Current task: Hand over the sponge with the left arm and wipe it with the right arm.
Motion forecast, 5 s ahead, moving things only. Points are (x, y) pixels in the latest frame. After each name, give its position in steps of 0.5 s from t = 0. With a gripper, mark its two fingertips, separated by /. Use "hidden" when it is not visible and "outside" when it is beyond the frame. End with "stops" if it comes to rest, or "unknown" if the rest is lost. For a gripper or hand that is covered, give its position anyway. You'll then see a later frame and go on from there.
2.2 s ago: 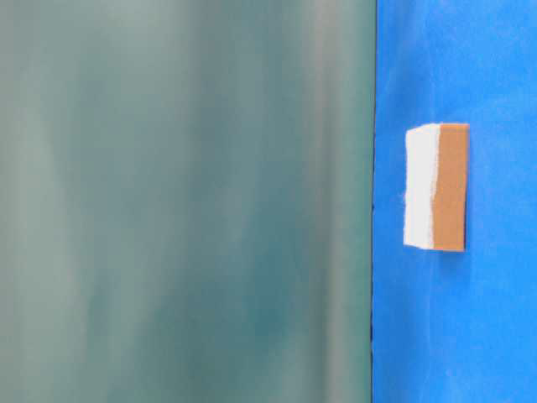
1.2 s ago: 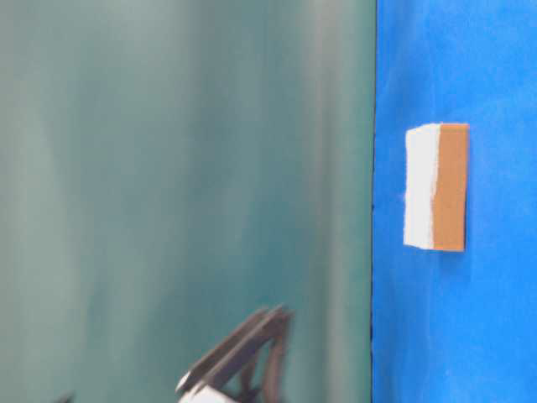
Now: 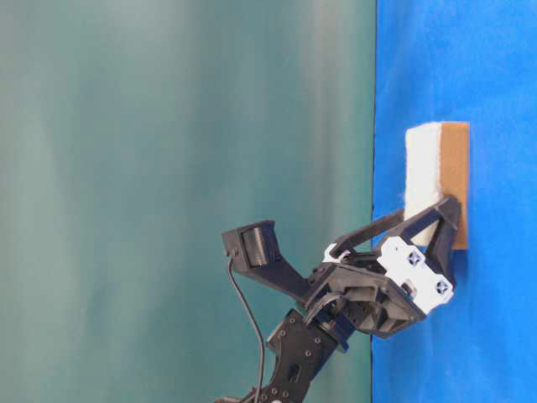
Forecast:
orange and white sponge: (437, 186) (389, 206) (341, 226) (325, 238) (330, 241) (335, 241) (337, 242) (334, 242) (322, 242) (400, 221) (478, 200)
left gripper: (456, 200)/(423, 206) (403, 224)/(378, 227) (350, 248)/(333, 248) (332, 261)/(319, 260) (336, 264)/(321, 263) (337, 265)/(322, 264) (337, 265)/(322, 264) (332, 262)/(318, 261) (275, 288)/(252, 272) (233, 324)/(215, 312) (191, 360)/(177, 352)
right gripper: outside outside outside (130, 27)/(120, 29) (183, 79)/(171, 79) (273, 167)/(257, 164) (343, 236)/(325, 230) (332, 230)/(320, 228) (321, 226)/(310, 224) (401, 206)/(387, 205) (481, 186)/(465, 186)

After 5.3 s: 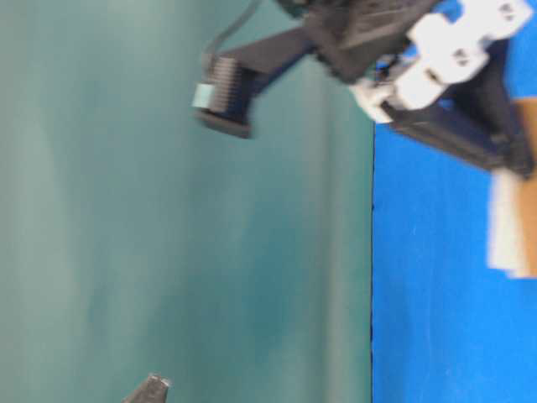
orange and white sponge: (524, 188) (535, 189) (480, 186) (493, 194) hidden hidden (457, 175) (480, 178) (516, 183) (507, 181) (491, 179)
left gripper: (166, 381)/(155, 375) (174, 385)/(161, 379) (174, 385)/(161, 379) (174, 385)/(161, 379) (174, 385)/(161, 379) (174, 384)/(162, 378) (177, 384)/(164, 377) stops
right gripper: (529, 174)/(511, 175) (535, 183)/(531, 184) (478, 176)/(465, 176) (505, 182)/(490, 179) (529, 169)/(523, 168) (527, 172)/(525, 171) (477, 168)/(468, 168) (480, 167)/(471, 166) (516, 167)/(513, 167) (504, 169)/(495, 168) (488, 170)/(474, 170)

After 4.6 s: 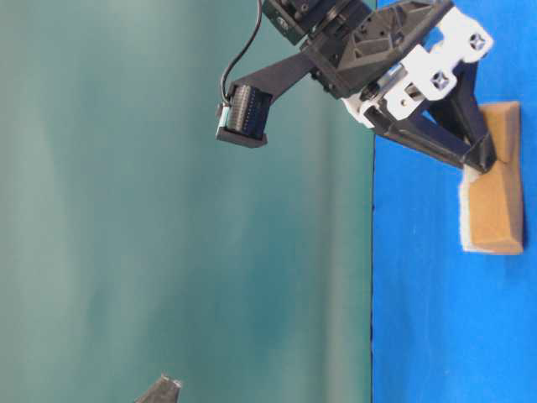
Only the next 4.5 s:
orange and white sponge: (493, 179) (490, 179) (493, 180) (498, 182) (503, 183) stops
right gripper: (489, 169)/(476, 169) (487, 170)/(474, 170) (440, 162)/(426, 164) (364, 149)/(348, 152) (289, 135)/(271, 141) (272, 130)/(255, 138) outside outside outside outside

